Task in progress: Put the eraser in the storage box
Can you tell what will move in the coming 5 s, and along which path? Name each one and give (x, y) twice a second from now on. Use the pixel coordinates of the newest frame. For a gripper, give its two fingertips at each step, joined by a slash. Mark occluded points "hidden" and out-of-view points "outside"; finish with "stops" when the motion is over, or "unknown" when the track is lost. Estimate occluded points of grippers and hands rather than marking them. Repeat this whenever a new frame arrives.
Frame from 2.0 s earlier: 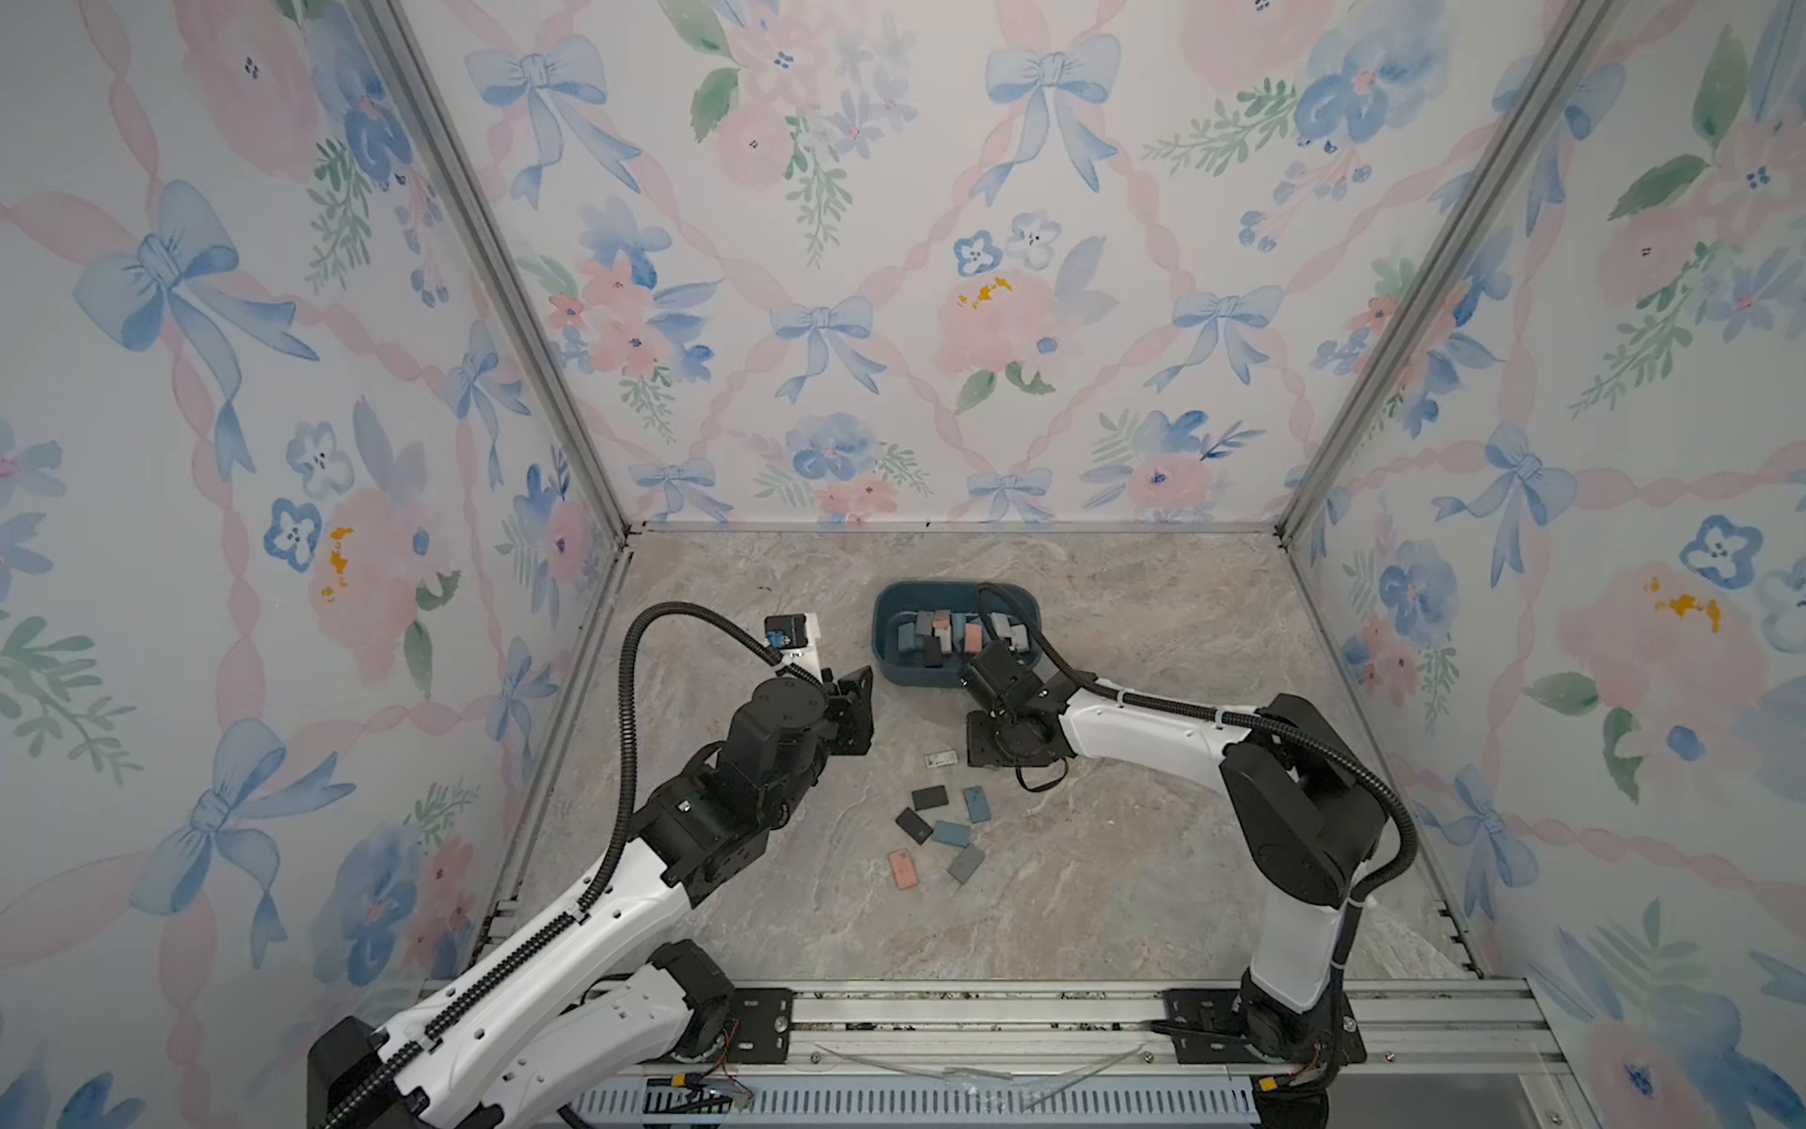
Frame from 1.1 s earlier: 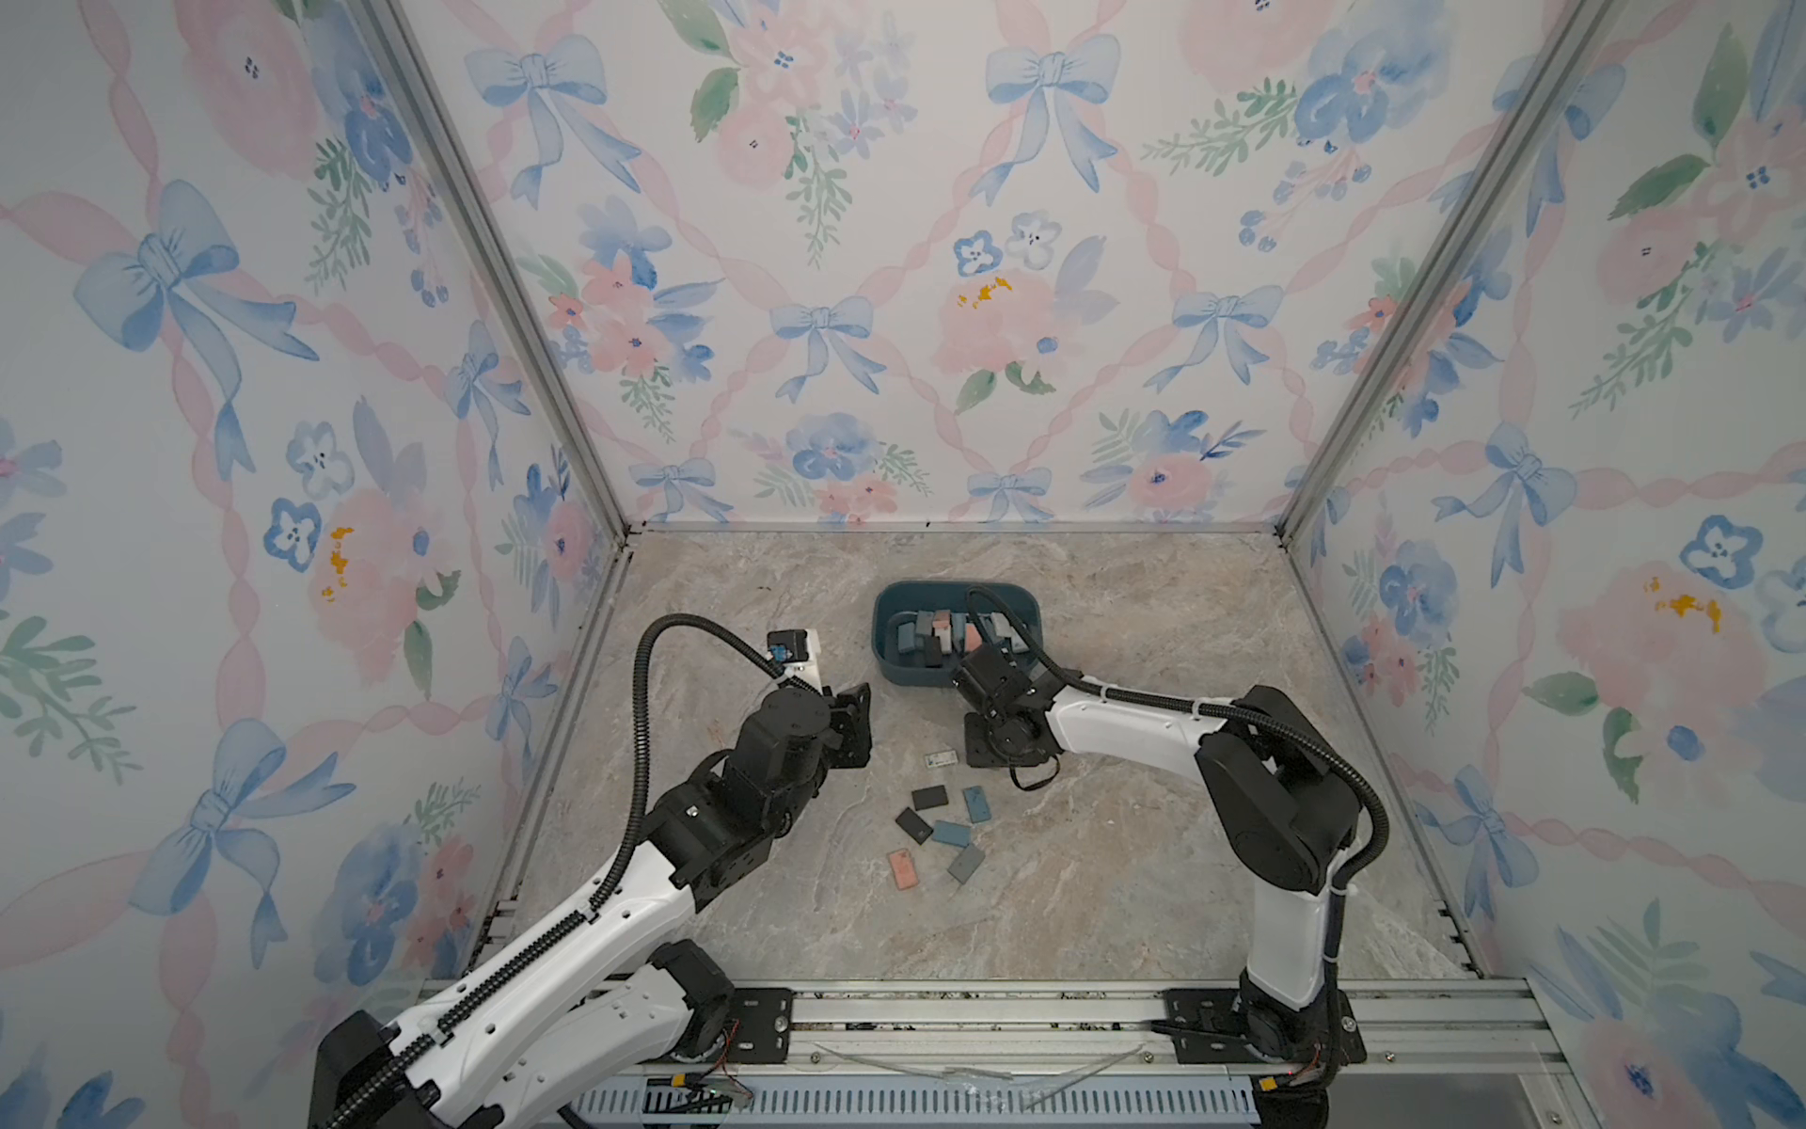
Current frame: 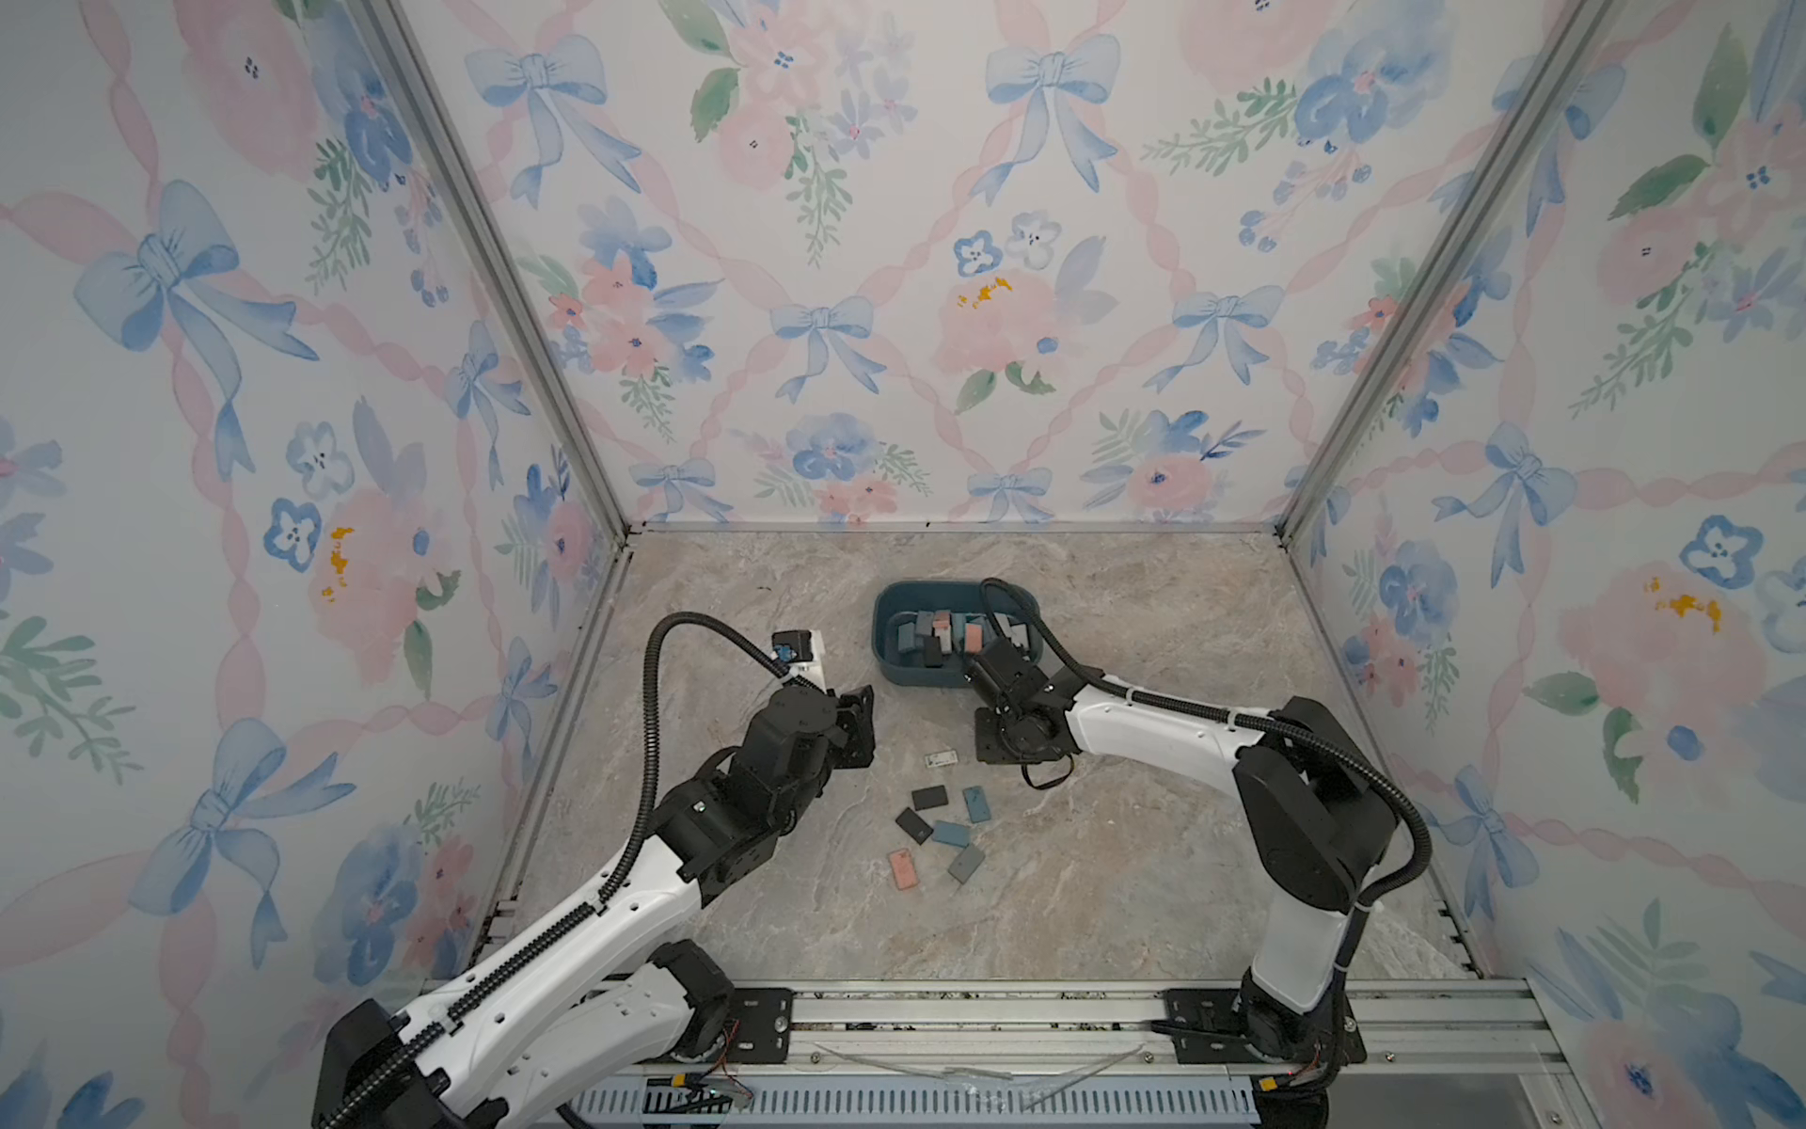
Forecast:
robot's left gripper: (836, 694)/(870, 691) (836, 694)/(870, 691) (838, 698)/(870, 694) (839, 699)/(871, 695) (840, 700)/(872, 696) (840, 700)/(872, 696) (840, 700)/(872, 696) (843, 704)/(875, 699) (872, 741)/(903, 745) (908, 742)/(937, 753) (922, 748)/(949, 763)
robot's right gripper: (994, 743)/(1008, 743) (1000, 668)/(1016, 668) (996, 628)/(1012, 628) (993, 623)/(1007, 622) (985, 616)/(999, 616) (986, 621)/(1003, 621) (983, 622)/(1008, 621) (997, 603)/(1024, 603) (1025, 625)/(1054, 626) (1052, 649)/(1083, 650) (1074, 658)/(1108, 662)

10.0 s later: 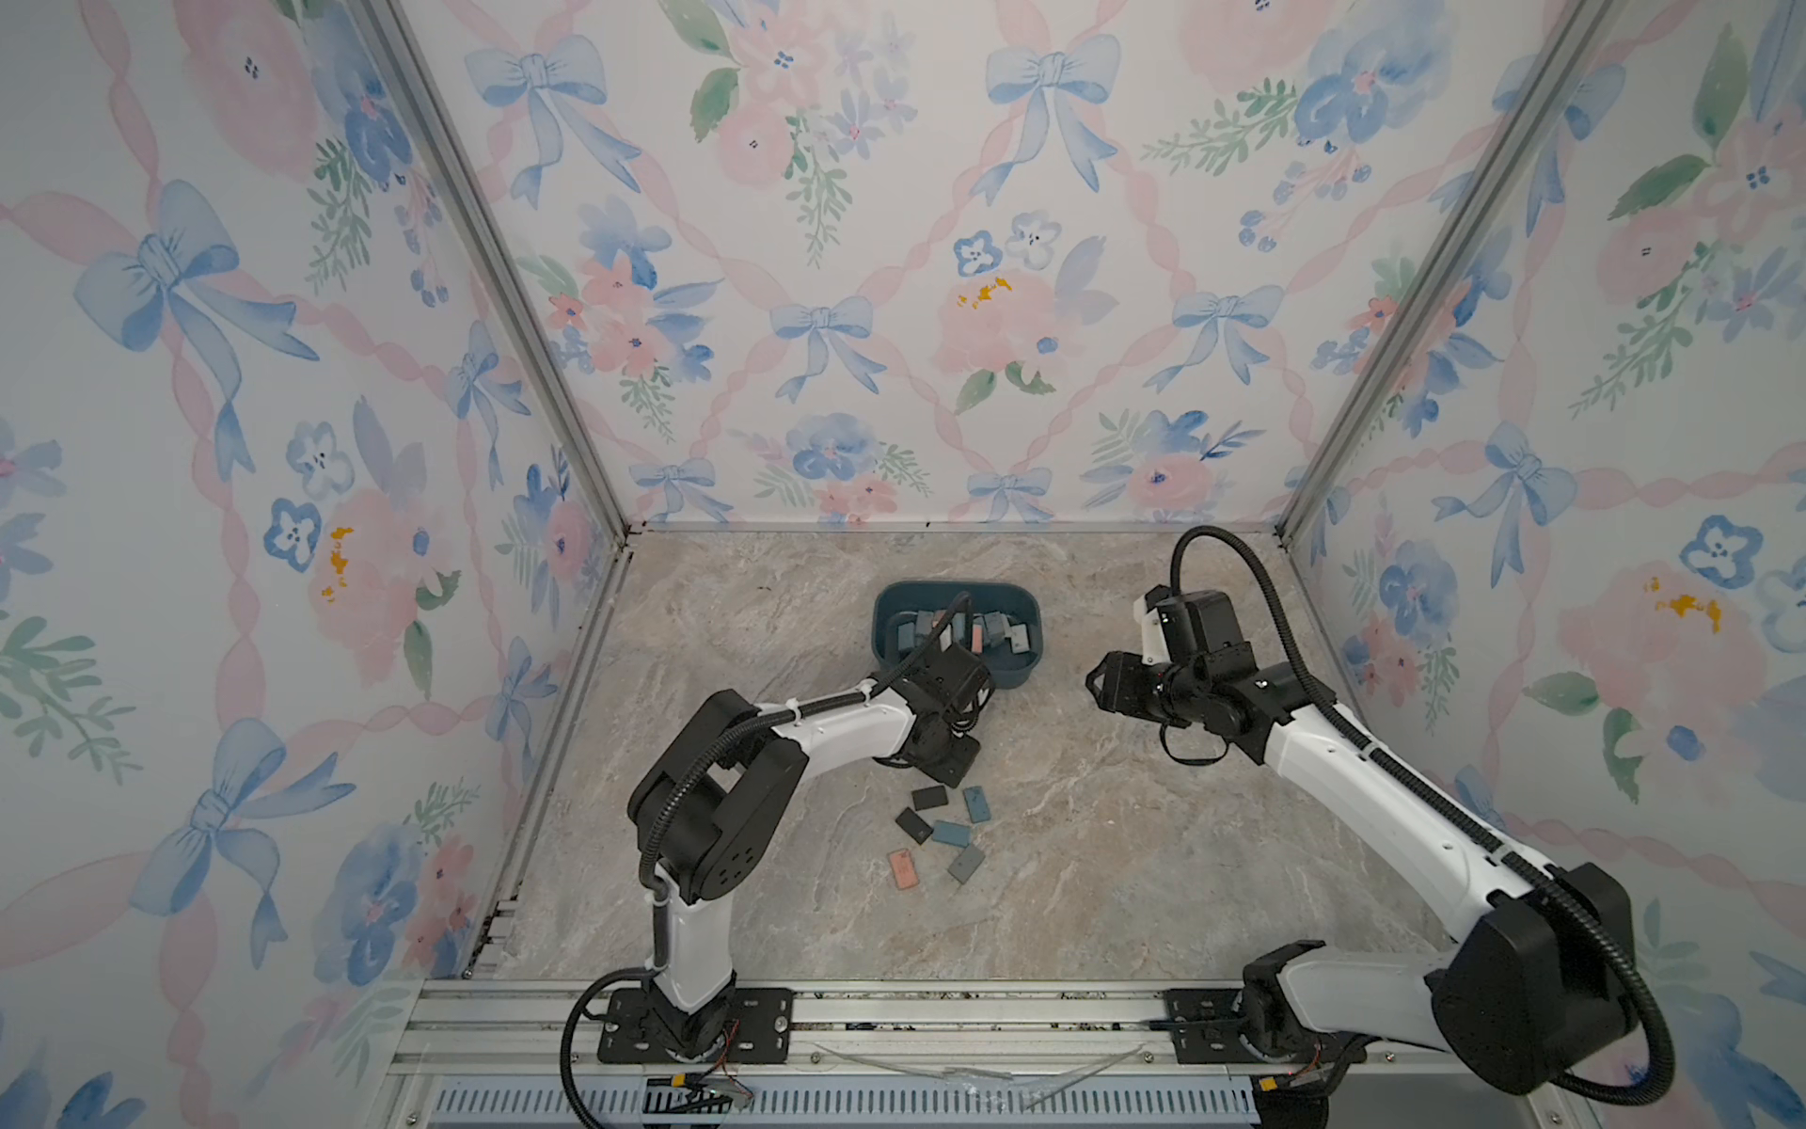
robot's left gripper: (945, 761)/(952, 766) (956, 648)/(964, 650) (952, 638)/(959, 638) (939, 643)/(963, 644) (929, 589)/(954, 589) (860, 632)/(887, 630) (810, 687)/(837, 682) (818, 712)/(844, 707) stops
robot's right gripper: (1088, 680)/(1121, 688) (1087, 682)/(1120, 690) (1089, 684)/(1121, 692) (1090, 686)/(1123, 693) (1036, 721)/(1070, 722) (987, 792)/(1022, 785) (974, 811)/(1013, 800) (970, 813)/(1010, 800) (963, 815)/(1001, 803) (965, 819)/(994, 807) (973, 816)/(987, 810)

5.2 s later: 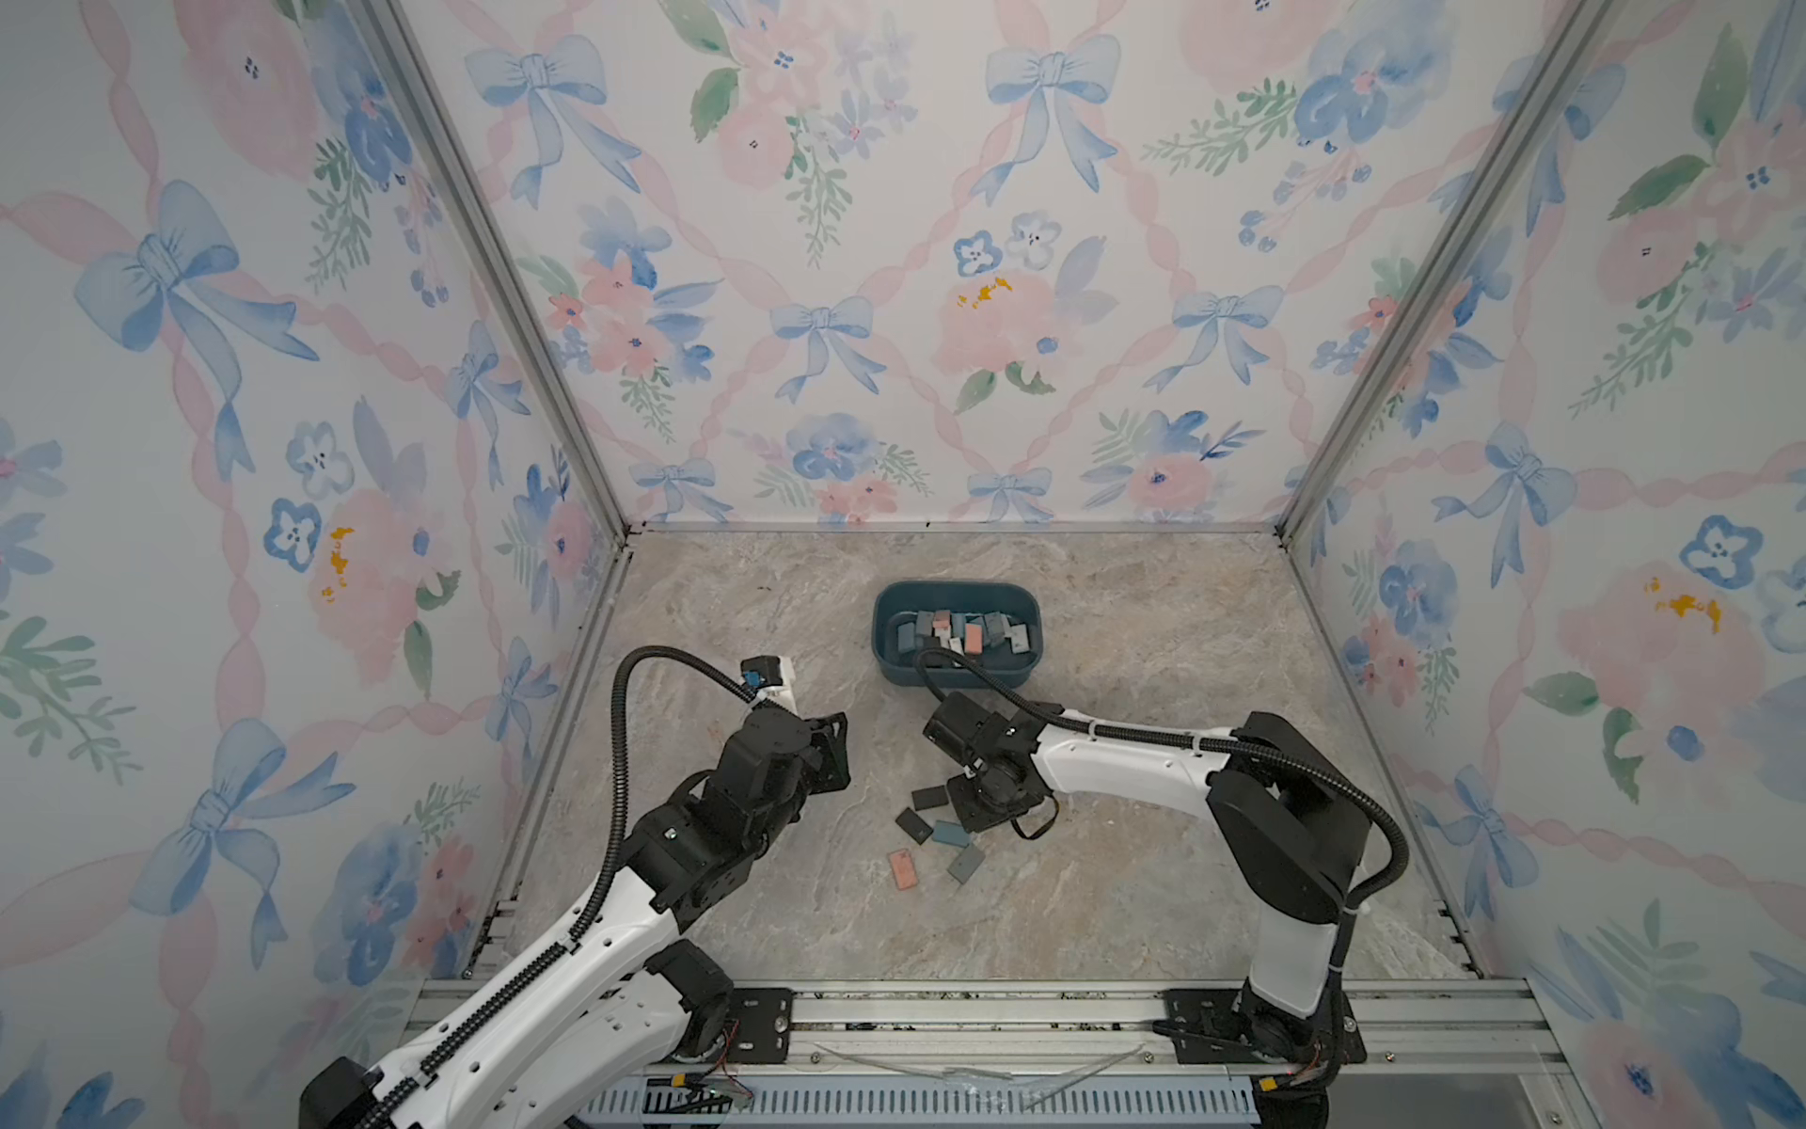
robot's left gripper: (820, 724)/(844, 719) (822, 726)/(847, 721) (831, 740)/(853, 734) (833, 746)/(855, 740) (835, 752)/(859, 746) (872, 797)/(915, 796) (887, 823)/(930, 819) (892, 832)/(925, 821) (892, 831)/(923, 818) (906, 823)/(932, 813) (907, 826)/(934, 821)
robot's right gripper: (975, 812)/(989, 807) (971, 710)/(987, 706) (957, 646)/(972, 643) (946, 646)/(964, 642) (949, 653)/(975, 646) (990, 633)/(1022, 626) (1024, 662)/(1058, 657) (1045, 670)/(1079, 667) (1056, 678)/(1091, 676) (1071, 684)/(1106, 683) (1075, 682)/(1110, 682)

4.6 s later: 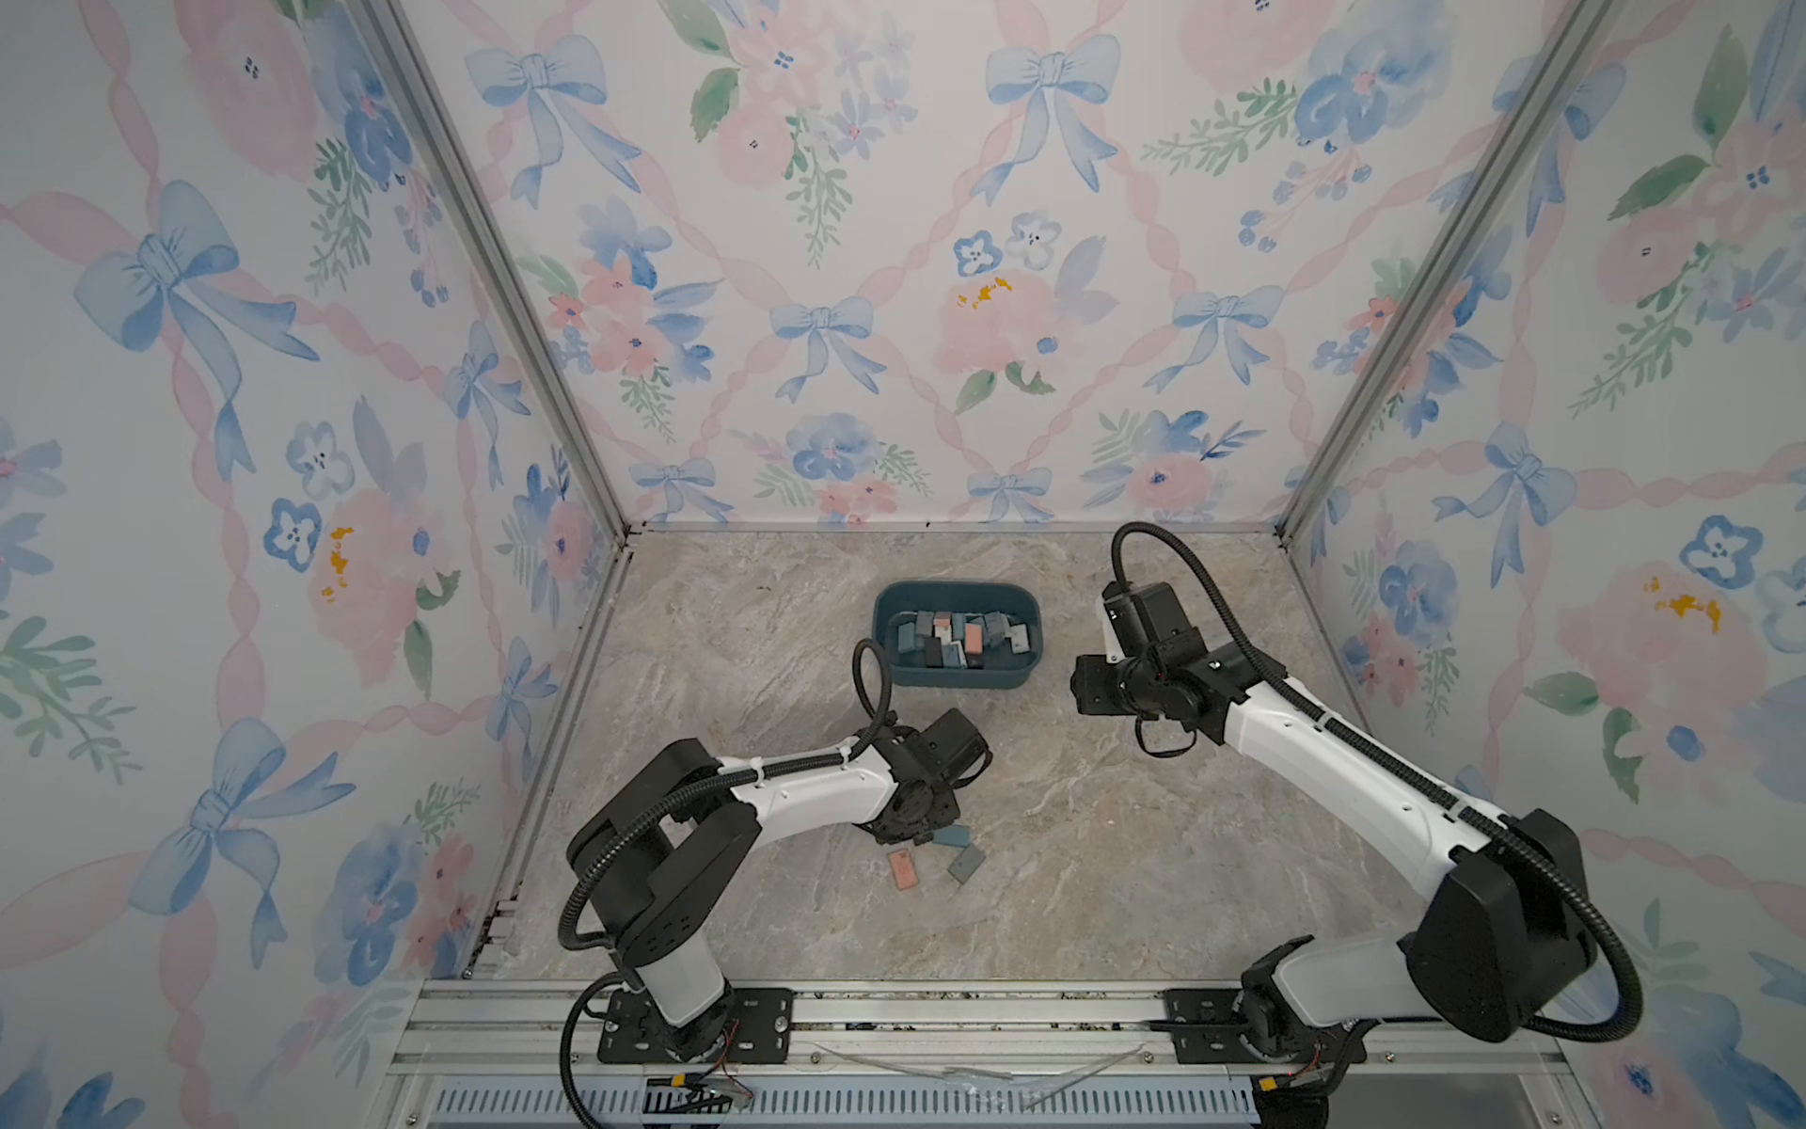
robot's left gripper: (906, 823)/(932, 814) (908, 827)/(936, 822) (910, 828)/(925, 826) (908, 828)/(922, 826) (897, 748)/(911, 745) (928, 632)/(940, 630) (934, 648)/(951, 646) (930, 634)/(958, 630) (924, 601)/(956, 599) (853, 631)/(889, 626) (825, 662)/(861, 655)
robot's right gripper: (1073, 684)/(1108, 684) (1075, 682)/(1111, 683) (1075, 682)/(1110, 683) (1075, 682)/(1110, 683) (1074, 683)/(1108, 684) (1076, 693)/(1111, 695) (1083, 696)/(1117, 699) (1075, 707)/(1114, 709) (1022, 751)/(1063, 748) (974, 797)/(1023, 789) (922, 803)/(968, 795)

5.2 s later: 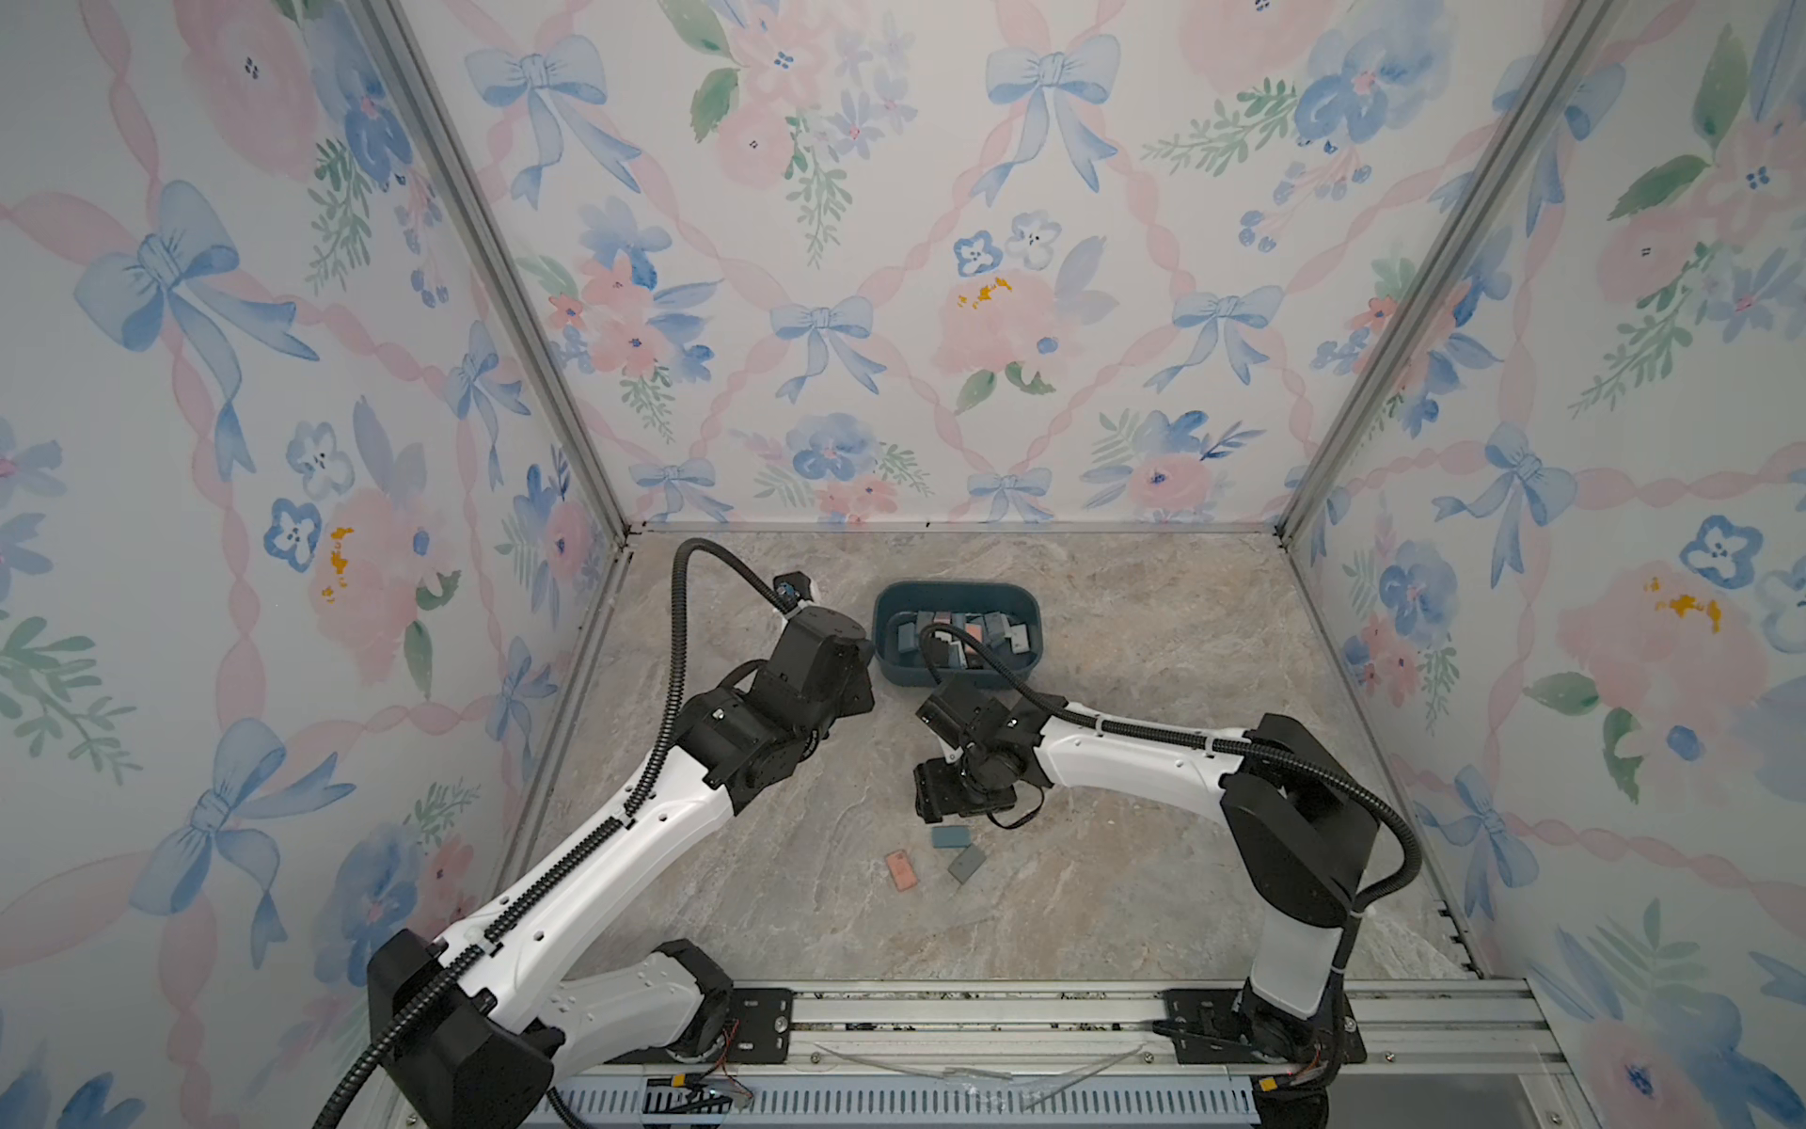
robot's left gripper: (821, 665)/(856, 657) (810, 669)/(847, 660) (803, 672)/(839, 663) (798, 678)/(834, 668) (798, 679)/(834, 669) (795, 684)/(831, 674) (789, 704)/(824, 693) (789, 730)/(823, 719) (797, 741)/(829, 730) (848, 796)/(882, 789) (881, 872)/(921, 867)
robot's right gripper: (917, 811)/(962, 804) (903, 815)/(945, 810) (898, 797)/(937, 791) (910, 793)/(940, 784) (923, 799)/(938, 793) (929, 789)/(941, 783) (944, 650)/(957, 648) (923, 646)/(936, 644) (916, 648)/(943, 643) (949, 617)/(981, 611) (997, 648)/(1031, 645)

